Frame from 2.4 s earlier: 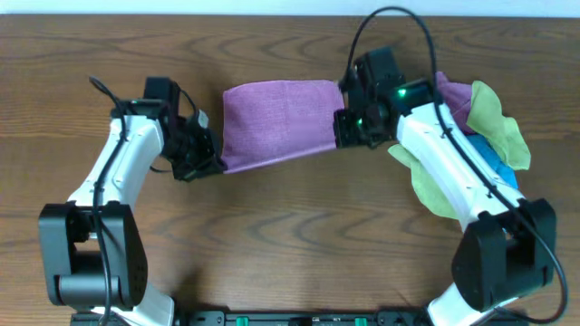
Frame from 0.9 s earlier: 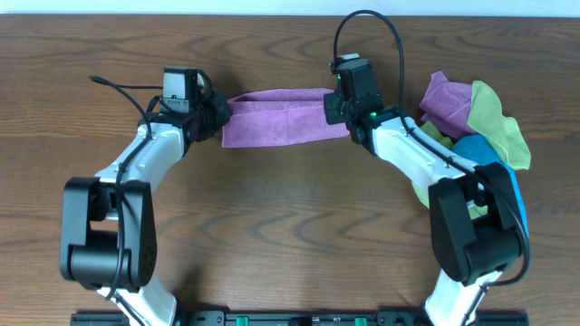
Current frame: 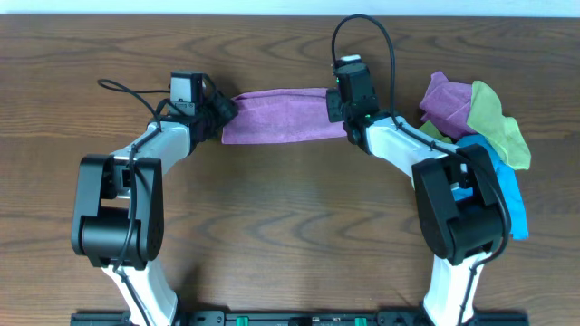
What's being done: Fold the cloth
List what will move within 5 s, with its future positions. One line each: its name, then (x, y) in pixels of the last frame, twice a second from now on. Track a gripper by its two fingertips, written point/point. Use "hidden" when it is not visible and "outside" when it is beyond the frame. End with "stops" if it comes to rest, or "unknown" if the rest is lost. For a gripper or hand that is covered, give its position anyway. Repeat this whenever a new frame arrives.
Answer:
purple cloth with white tag: (284, 116) (286, 114) (288, 112) (287, 112) (283, 111) (266, 113) (253, 119) (250, 121) stops
robot's left gripper: (220, 117)/(235, 104) (216, 89)/(222, 85) (245, 118)/(249, 115) (246, 127)/(247, 127) (246, 128)/(247, 127) (246, 128)/(247, 127) (228, 123)/(229, 122) (194, 98)/(195, 98) (180, 108)/(192, 98) (182, 132)/(210, 107) (213, 146)/(242, 123)
robot's right gripper: (335, 95)/(355, 91) (343, 95)/(368, 94) (335, 112)/(360, 118) (325, 116)/(347, 124) (323, 105)/(323, 105) (275, 96)/(275, 96) (246, 111)/(246, 111) (231, 131)/(239, 129) (215, 131)/(235, 122) (291, 129)/(330, 113) (351, 187)/(394, 176)

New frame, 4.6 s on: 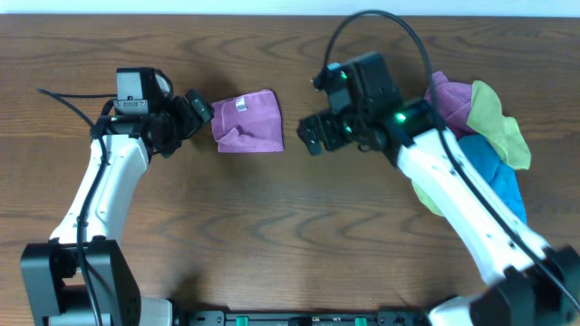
purple cloth with white tag: (248, 122) (248, 122) (248, 122) (248, 122) (253, 118) (217, 73) (160, 40) (151, 57) (153, 73) stops
robot's left gripper: (183, 133)/(212, 109) (214, 149)/(243, 126) (215, 151)/(243, 127) (229, 146)/(250, 129) (238, 143)/(246, 136) (213, 65)/(214, 64) (144, 29)/(145, 28) (150, 52)/(151, 52) (147, 97)/(167, 73) (135, 97)/(161, 66) (127, 105)/(159, 74)
robot's right gripper: (299, 132)/(338, 115) (355, 194)/(399, 184) (365, 205)/(408, 201) stops

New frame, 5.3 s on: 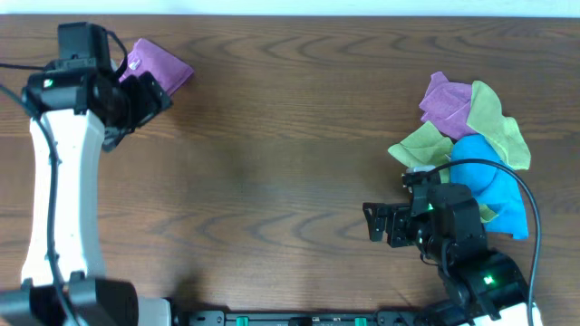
robot's left gripper: (125, 128)/(164, 100) (97, 178)/(146, 150) (93, 215)/(144, 190) (125, 226)/(171, 211) (144, 234)/(189, 229) (147, 238)/(192, 237) stops
robot's right gripper: (365, 206)/(408, 202) (365, 206)/(408, 202) (365, 206)/(408, 202) (365, 207)/(408, 202) (365, 207)/(408, 202) (365, 207)/(408, 202) (365, 207)/(408, 202) (387, 202)/(433, 202) (404, 215)/(451, 216) (402, 221)/(449, 217) (403, 221)/(450, 217)

